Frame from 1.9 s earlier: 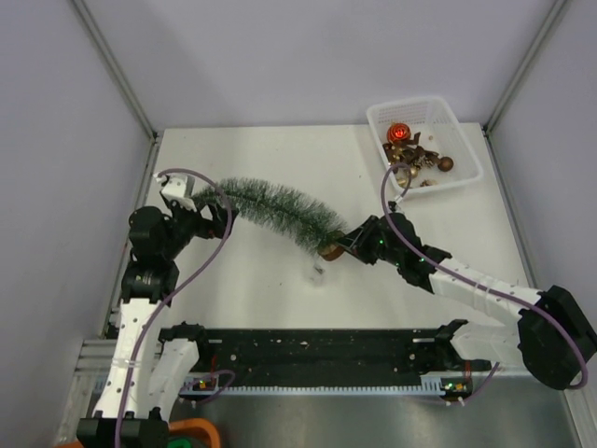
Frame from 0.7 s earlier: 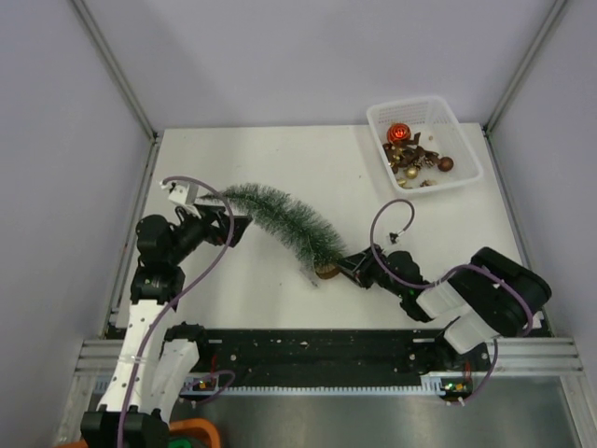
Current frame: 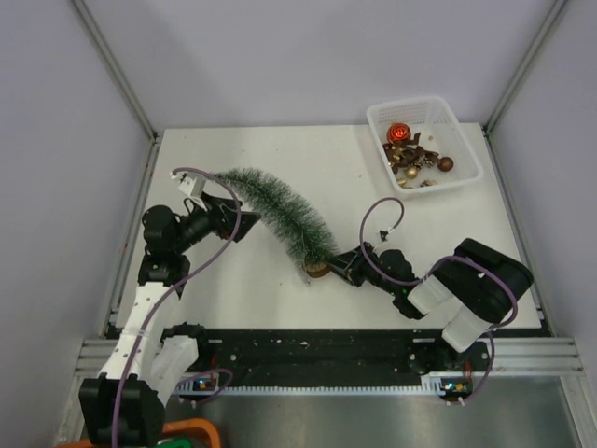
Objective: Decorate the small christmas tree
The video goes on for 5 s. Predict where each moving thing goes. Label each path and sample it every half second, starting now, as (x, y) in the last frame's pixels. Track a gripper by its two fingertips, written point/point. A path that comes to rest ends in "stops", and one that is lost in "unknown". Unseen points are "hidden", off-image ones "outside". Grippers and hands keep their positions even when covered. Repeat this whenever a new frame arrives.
small green christmas tree: (285, 217) (280, 216) (273, 206) (267, 215) (269, 219) (269, 219) (276, 224) (290, 238) (289, 253) stops
clear string-light battery box: (303, 273) (297, 275) (296, 272) (289, 258) (288, 261) (289, 261) (292, 264) (299, 287) (298, 303) (301, 304) (304, 301)
robot's left gripper: (242, 203)/(260, 213) (252, 203)/(253, 204) (260, 197)/(260, 197) (267, 213)/(267, 214) (267, 226)/(267, 226) (270, 222)/(270, 222) (271, 227)/(271, 227) (276, 232)/(276, 232) (274, 251)/(274, 251) (272, 258)/(272, 258) (270, 253)/(270, 254)
robot's right gripper: (324, 260)/(326, 263) (318, 262)/(320, 265) (315, 262)/(324, 270) (331, 249)/(344, 254) (329, 246)/(341, 250) (293, 261)/(303, 263) (287, 261)/(293, 261) (304, 245)/(315, 239) (308, 256)/(323, 245) (304, 247)/(310, 243) (315, 246)/(315, 246)

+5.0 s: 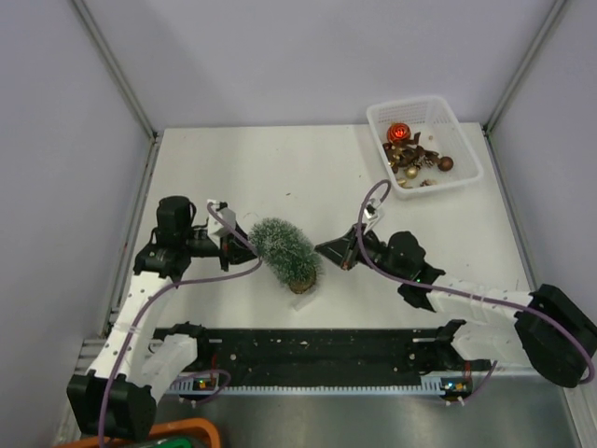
small green christmas tree: (286, 253) (287, 247) (287, 247) (286, 248) (286, 249) (302, 246) (311, 244) (304, 242) stops
clear string-light battery box: (304, 301) (319, 291) (318, 297) (318, 301) stops
white plastic basket: (424, 147) (424, 147) (424, 147) (424, 147) (424, 147) (424, 147) (424, 147) (424, 147) (424, 147) (430, 151) (445, 162)
robot's left gripper: (270, 252)/(270, 252) (269, 249)/(269, 249) (269, 250)/(269, 251) (263, 240)/(266, 247) (254, 241)/(258, 246) (253, 230)/(259, 234) (257, 239)/(271, 267) (282, 225)/(295, 253) (288, 230)/(290, 234) (286, 235)/(286, 236) (284, 241)/(285, 242)
robot's right gripper: (316, 246)/(316, 246) (321, 234)/(336, 231) (303, 219)/(313, 219) (300, 231)/(305, 231) (298, 235)/(298, 235) (315, 237)/(315, 237) (326, 239)/(326, 239) (322, 237)/(322, 237) (316, 242)/(316, 242) (363, 187)/(383, 192) (386, 176)/(407, 181)

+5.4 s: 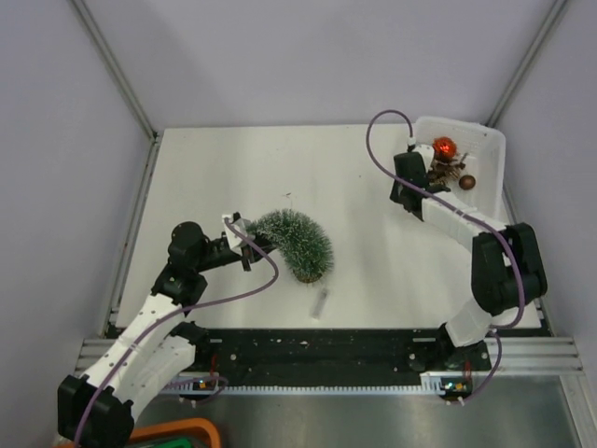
small green christmas tree: (299, 241) (298, 243) (296, 246) (298, 247) (300, 246) (303, 246) (302, 247) (304, 245) (307, 243) (308, 238) (309, 234)
white plastic basket: (456, 170) (439, 203) (431, 211) stops
small gold bauble: hidden hidden (396, 233) (396, 231) (395, 227) (395, 224) (395, 225) (395, 226) (390, 201) (373, 210) (355, 220)
robot's left gripper: (284, 241)/(284, 242) (282, 242)/(283, 243) (281, 246)/(281, 248) (282, 249)/(282, 250) (287, 243)/(288, 244) (287, 245)/(287, 246) (286, 246)/(286, 247) (287, 244)/(287, 245) (288, 234)/(291, 246) (274, 229)/(283, 266) (271, 217)/(285, 246)
robot's right gripper: (398, 193)/(401, 193) (385, 237)/(388, 237) (394, 209)/(406, 213) (405, 227)/(422, 232) (413, 222)/(426, 228) (405, 204)/(421, 213) (391, 218)/(406, 227) (393, 222)/(401, 226) (386, 194)/(393, 198) (362, 194)/(368, 196) (350, 209)/(355, 208)

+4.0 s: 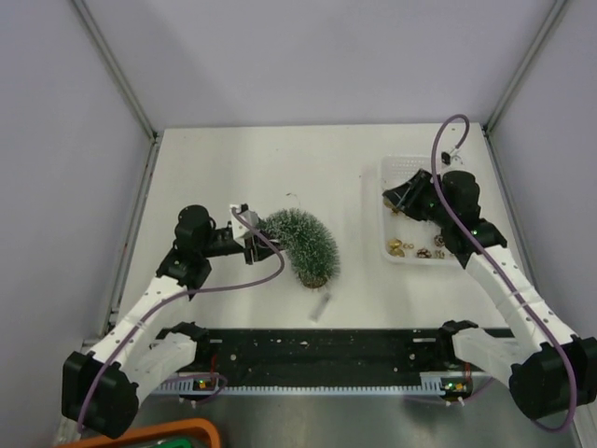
small green christmas tree: (307, 243) (308, 238) (309, 234) (311, 230) (309, 232) (309, 234) (309, 236) stops
small gold bauble: (390, 201) (373, 210) (355, 220) (338, 229) (340, 229) (341, 225) (339, 220) (336, 223) (333, 219) (331, 220) (332, 224)
robot's left gripper: (289, 235)/(290, 245) (275, 229)/(283, 266) (271, 217)/(285, 247) (288, 219)/(288, 219) (288, 220)/(288, 220) (286, 227)/(286, 227) (287, 230)/(287, 230) (287, 231)/(287, 231) (287, 232)/(287, 232) (288, 233)/(288, 233) (290, 225)/(290, 225)
robot's right gripper: (387, 194)/(394, 198) (363, 194)/(368, 196) (351, 209)/(355, 208) (331, 226)/(335, 223) (333, 226)/(337, 223) (338, 223)/(343, 218) (334, 216)/(339, 210) (331, 222)/(334, 216) (328, 217)/(332, 211) (326, 214)/(329, 208) (324, 225)/(328, 220)

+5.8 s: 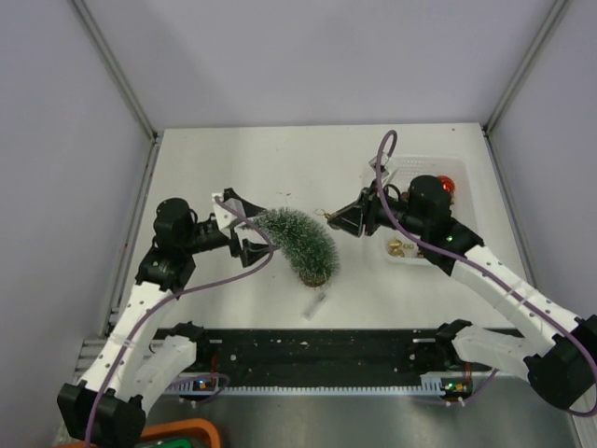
small green christmas tree: (304, 243) (302, 245) (303, 245) (317, 233) (320, 230) (321, 229) (320, 228) (319, 230) stops
small gold bauble: (334, 220) (333, 219) (332, 217) (335, 225) (337, 228) (339, 230) (343, 231) (345, 226) (340, 221) (338, 220) (333, 221)
robot's left gripper: (267, 211)/(279, 245) (267, 226)/(272, 241) (277, 243)/(281, 275) (281, 217)/(296, 242) (288, 205)/(303, 231) (306, 214)/(307, 216) (303, 218)/(304, 218) (302, 218)/(302, 218) (302, 222)/(302, 222) stops
robot's right gripper: (330, 219)/(335, 214) (329, 217)/(334, 213) (328, 214)/(333, 210) (325, 222)/(330, 219) (324, 228)/(329, 225) (325, 229)/(330, 226) (341, 229)/(347, 224) (340, 228)/(345, 222) (333, 217)/(339, 212) (333, 218)/(338, 212) (328, 223)/(333, 217)

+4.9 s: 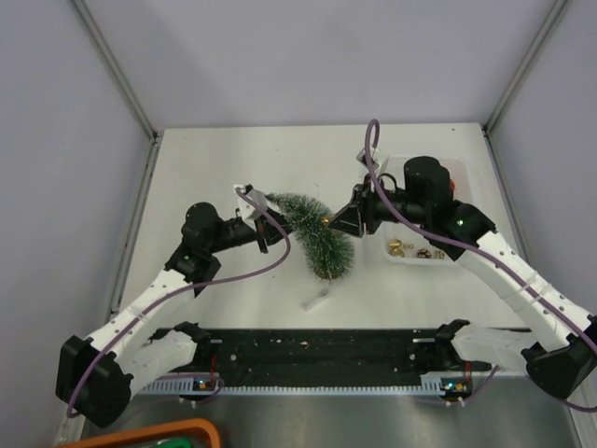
robot's right gripper: (328, 223)/(334, 217) (330, 210)/(336, 204) (330, 209)/(337, 203) (335, 227)/(342, 221) (327, 238)/(333, 232) (329, 223)/(336, 216) (327, 216)/(334, 209) (336, 219)/(342, 212) (336, 220)/(343, 213) (327, 221)/(336, 210) (330, 220)/(344, 206)

